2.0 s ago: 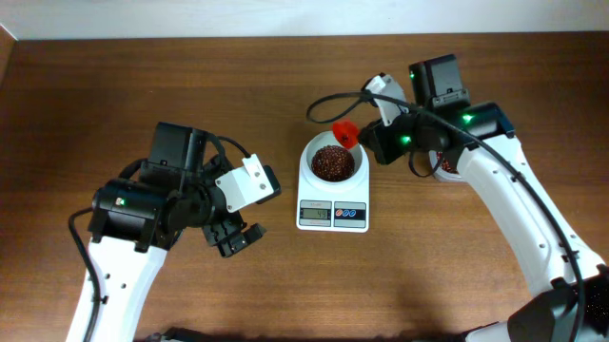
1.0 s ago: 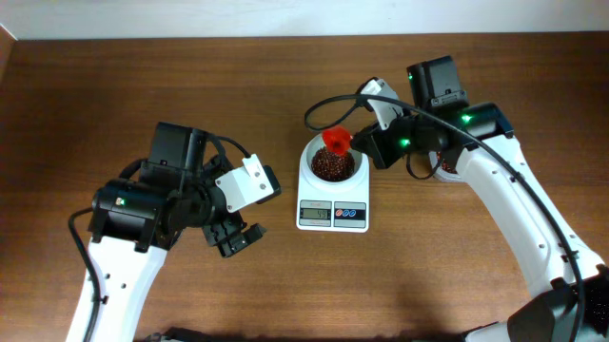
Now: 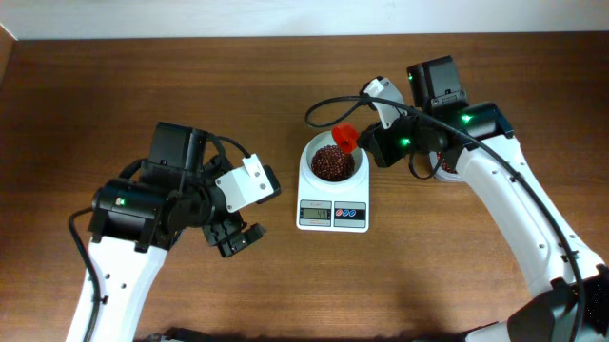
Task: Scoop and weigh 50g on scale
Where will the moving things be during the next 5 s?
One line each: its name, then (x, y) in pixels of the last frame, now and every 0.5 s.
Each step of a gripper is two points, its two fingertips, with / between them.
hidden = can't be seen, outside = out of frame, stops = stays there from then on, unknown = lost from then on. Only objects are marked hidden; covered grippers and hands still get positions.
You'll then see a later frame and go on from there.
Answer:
orange measuring scoop: (356, 140) (356, 141) (357, 142) (374, 130) (462, 142) (503, 160) (539, 214) (432, 234) (431, 234) (430, 237) (431, 241)
robot's right gripper: (360, 142)/(360, 142) (360, 144)/(360, 144) (360, 144)/(360, 144) (370, 134)/(370, 134) (468, 141)/(469, 141) (509, 148)/(509, 148) (527, 225)/(528, 225) (435, 234)/(435, 234) (439, 232)/(444, 239) (441, 225)/(464, 253) (490, 116)/(516, 127)

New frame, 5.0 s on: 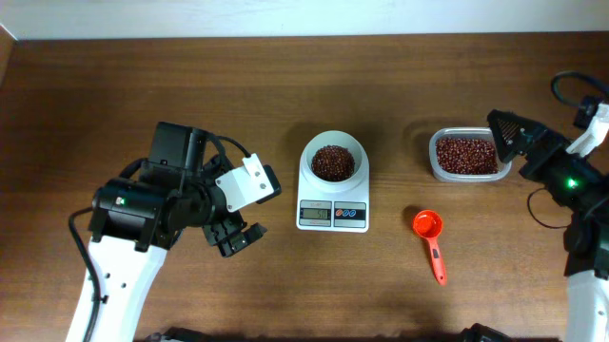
robot's left gripper: (241, 181)/(264, 231) (241, 181)/(264, 230) (241, 181)/(264, 230) (241, 181)/(264, 231) (241, 181)/(264, 231) (241, 181)/(264, 231) (241, 181)/(264, 231) (241, 181)/(264, 231) (235, 195)/(262, 242) (184, 197)/(238, 217) (185, 202)/(236, 215)
robot's right gripper: (491, 115)/(517, 127) (453, 133)/(489, 131) (449, 202)/(505, 190) (434, 201)/(489, 191) (431, 209)/(483, 203) (431, 209)/(482, 202) (431, 208)/(482, 203) (420, 212)/(471, 202) stops

